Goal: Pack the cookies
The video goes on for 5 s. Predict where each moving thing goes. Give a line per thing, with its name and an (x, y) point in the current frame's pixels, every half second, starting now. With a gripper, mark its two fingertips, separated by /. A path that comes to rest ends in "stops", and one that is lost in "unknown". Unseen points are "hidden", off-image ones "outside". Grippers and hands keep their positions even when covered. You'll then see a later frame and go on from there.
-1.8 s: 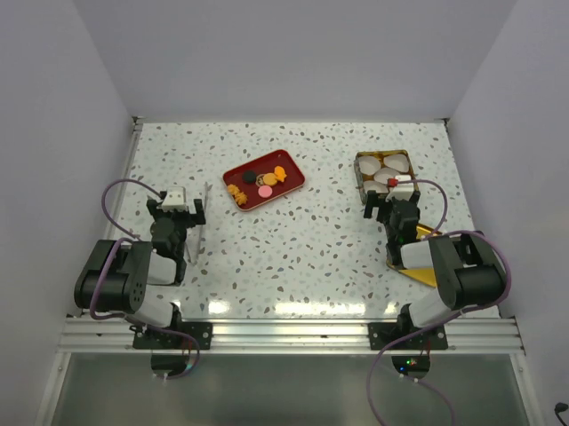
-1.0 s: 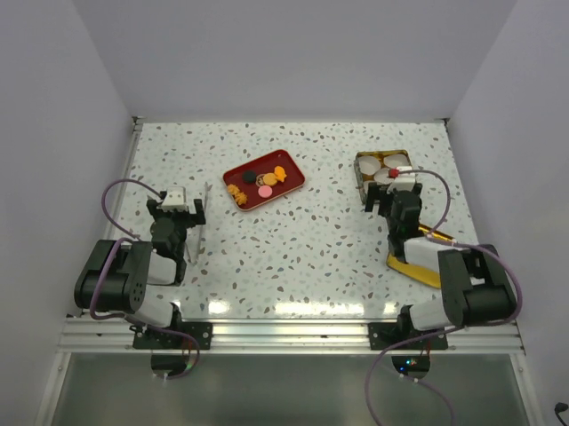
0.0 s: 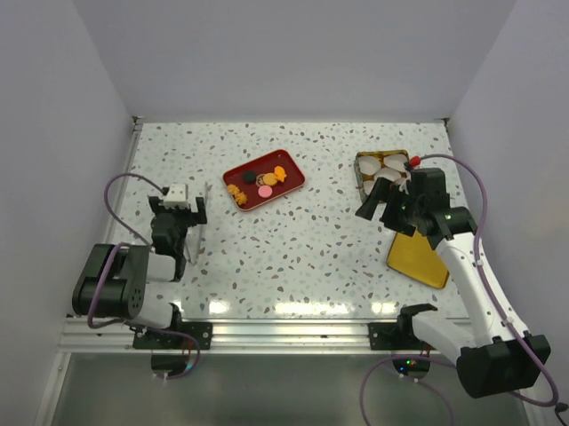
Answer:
metal tongs: (191, 220) (191, 220) (191, 220) (191, 220) (191, 220) (191, 220) (185, 196) (198, 191) (210, 197) (219, 198) (224, 185)
robot's left gripper: (171, 197)/(200, 198) (163, 179)/(192, 171) (174, 231)/(202, 222) (178, 247)/(206, 238) (177, 248)/(203, 242) (189, 240)/(196, 238) (184, 213)/(191, 212) (197, 213)/(204, 213) (209, 214)/(216, 214) (212, 207)/(222, 207) (215, 192)/(225, 193)
robot's right gripper: (358, 213)/(385, 224) (351, 214)/(378, 225) (342, 219)/(368, 228) (343, 220)/(369, 227) (343, 223)/(369, 228) (342, 224)/(368, 228) (339, 218)/(366, 223) (332, 212)/(357, 218) (326, 204)/(350, 213) stops

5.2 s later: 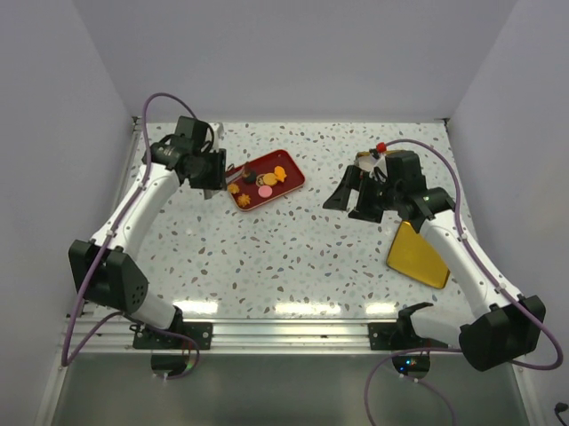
metal tongs: (226, 179) (231, 206) (232, 212) (232, 211) (233, 205) (236, 196) (232, 202) (232, 202) (232, 202) (229, 194) (219, 175)
robot's left gripper: (213, 187)/(226, 188) (218, 189)/(235, 191) (208, 200)/(238, 205) (210, 221)/(236, 229) (208, 219)/(234, 226) (213, 211)/(235, 217) (214, 215)/(229, 218) (203, 220)/(230, 224) (205, 218)/(231, 225) (220, 212)/(229, 214) (212, 192)/(220, 194)
robot's right gripper: (325, 205)/(349, 214) (325, 206)/(349, 214) (325, 209)/(350, 216) (326, 215)/(350, 220) (326, 222)/(351, 228) (326, 223)/(351, 229) (327, 221)/(352, 226) (331, 223)/(356, 227) (336, 242)/(361, 247) (336, 243)/(362, 248) (336, 237)/(361, 242)

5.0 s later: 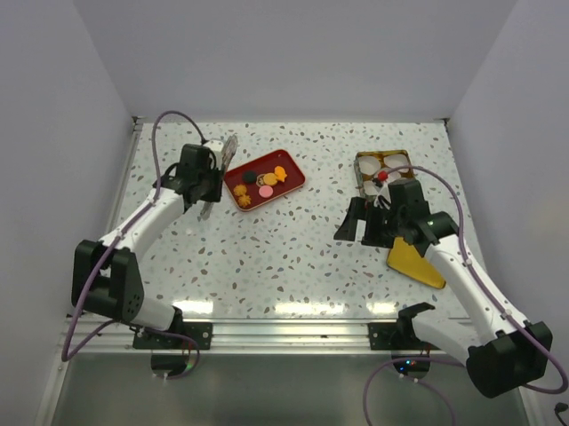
metal tongs: (219, 175) (229, 183) (230, 183) (233, 189) (235, 191) (236, 190) (256, 154) (312, 158) (341, 170) (350, 168) (351, 167)
dark round cookie: (249, 177) (249, 177) (249, 177) (249, 177) (249, 177) (249, 177) (273, 140) (335, 147) (364, 158) stops
robot's left gripper: (212, 192)/(220, 193) (217, 194)/(229, 197) (217, 192)/(231, 196) (218, 200)/(232, 203) (223, 203)/(236, 207) (226, 201)/(237, 204) (243, 166)/(253, 169) (296, 167)/(306, 171) (334, 180)/(343, 183) (336, 180)/(345, 183) (336, 179)/(349, 183)
robot's right gripper: (336, 237)/(361, 242) (322, 204)/(345, 213) (317, 196)/(338, 206) (320, 208)/(343, 217) (321, 211)/(344, 218) (321, 211)/(345, 219) (333, 190)/(360, 199) (354, 189)/(384, 201) (378, 213)/(409, 225) (390, 208)/(424, 217) (396, 203)/(432, 210)

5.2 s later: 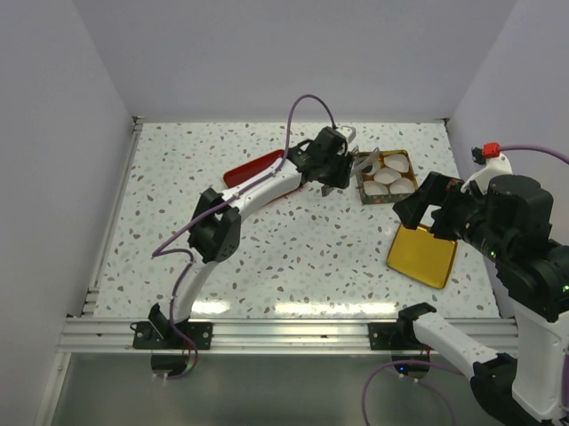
metal tongs: (351, 169) (334, 160) (276, 166) (270, 179) (271, 182) (272, 177) (275, 162) (292, 156) (327, 162) (351, 173) (353, 182)
orange fish-shaped cookie: hidden hidden (280, 173) hidden (283, 176) (283, 176) (290, 154) (312, 142) (353, 153) (376, 166) (374, 182)
robot's left gripper: (335, 180)/(348, 184) (319, 167)/(333, 171) (260, 179)/(275, 184) (255, 190)/(270, 195) (260, 194)/(271, 198) (261, 193)/(269, 197) (265, 169)/(273, 171) (278, 163)/(287, 166) (321, 177)/(329, 181) (339, 187)/(347, 190) (340, 195)/(349, 198)
robot's right gripper: (396, 203)/(432, 210) (386, 214)/(421, 221) (356, 219)/(386, 228) (352, 215)/(382, 222) (353, 216)/(383, 224) (352, 216)/(382, 224) (351, 213)/(381, 221) (354, 200)/(385, 208) (362, 200)/(394, 209) (367, 204)/(399, 211) (369, 210)/(402, 217)

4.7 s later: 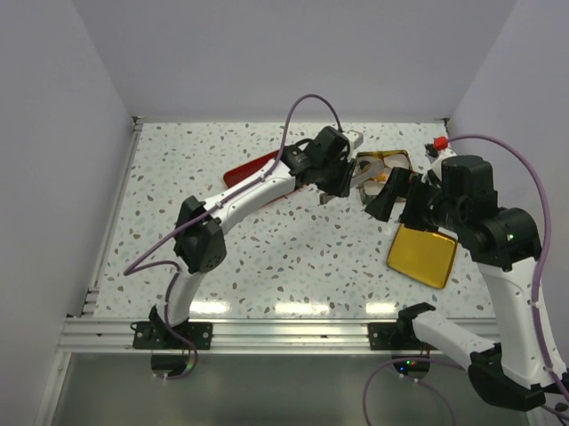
metal tongs: (354, 180) (352, 184) (345, 175) (291, 167) (266, 180) (261, 186) (259, 190) (261, 196) (275, 168) (311, 156) (353, 167)
orange fish-shaped cookie: (376, 174) (372, 189) (373, 191) (373, 191) (373, 191) (373, 191) (373, 191) (373, 191) (373, 191) hidden (373, 191)
orange round cookie: hidden hidden hidden hidden (270, 179) (270, 179) (270, 179) (270, 179) (286, 151) (331, 140) (380, 154)
robot's left gripper: (341, 191)/(348, 194) (338, 195)/(350, 200) (330, 185)/(344, 190) (273, 175)/(288, 179) (250, 192)/(265, 196) (245, 195)/(260, 199) (244, 204)/(259, 208) (248, 209)/(259, 213) (260, 183)/(270, 185) (292, 162)/(301, 165) (340, 182)/(349, 185)
robot's right gripper: (368, 207)/(400, 215) (369, 211)/(401, 219) (367, 213)/(400, 220) (362, 212)/(394, 220) (360, 213)/(391, 220) (358, 214)/(390, 221) (358, 215)/(389, 223) (357, 216)/(388, 224) (357, 215)/(389, 222) (364, 195)/(396, 204) (378, 205)/(411, 214)

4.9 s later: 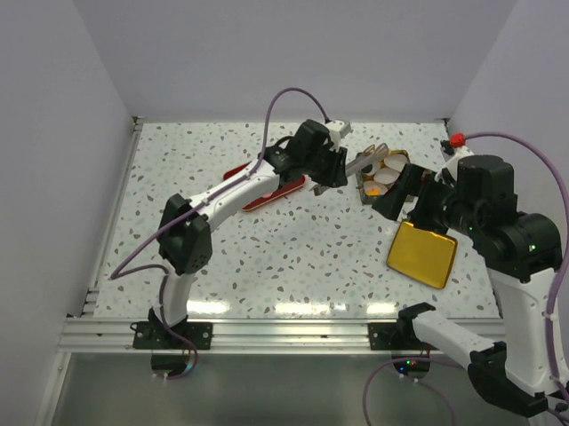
metal tongs: (352, 166) (364, 174) (368, 174) (367, 173) (316, 154) (260, 150) (236, 173) (235, 181) (235, 186) (235, 186) (236, 192)
dark round cookie: (365, 166) (365, 166) (365, 166) (365, 166) (365, 166) hidden hidden hidden hidden hidden (317, 182)
orange fish-shaped cookie: (373, 191) (373, 191) (373, 191) (373, 191) (373, 191) (373, 191) (373, 191) (373, 191) (359, 195) (329, 204) (318, 209)
orange round cookie: (379, 153) (390, 162) (394, 162) (390, 178) (389, 179) hidden (389, 179) (389, 179) (376, 184) (349, 194) (339, 198)
square tin with paper cups: (386, 177) (386, 177) (386, 177) (386, 177) (386, 177) (386, 177) (386, 177) (386, 177) (372, 182) (345, 192) (335, 196)
robot's left gripper: (337, 179)/(346, 182) (350, 188)/(358, 190) (354, 187)/(362, 188) (350, 186)/(363, 189) (306, 169)/(319, 170) (243, 168)/(258, 168) (220, 191)/(236, 192) (220, 201)/(234, 201) (222, 202)/(236, 203) stops
robot's right gripper: (375, 203)/(408, 212) (389, 205)/(423, 214) (389, 206)/(423, 216) (390, 209)/(423, 218) (380, 208)/(413, 218) (344, 179)/(375, 188) (349, 167)/(370, 172) (348, 183)/(365, 186) (333, 187)/(349, 191) (301, 197)/(317, 201) (294, 189)/(321, 192)

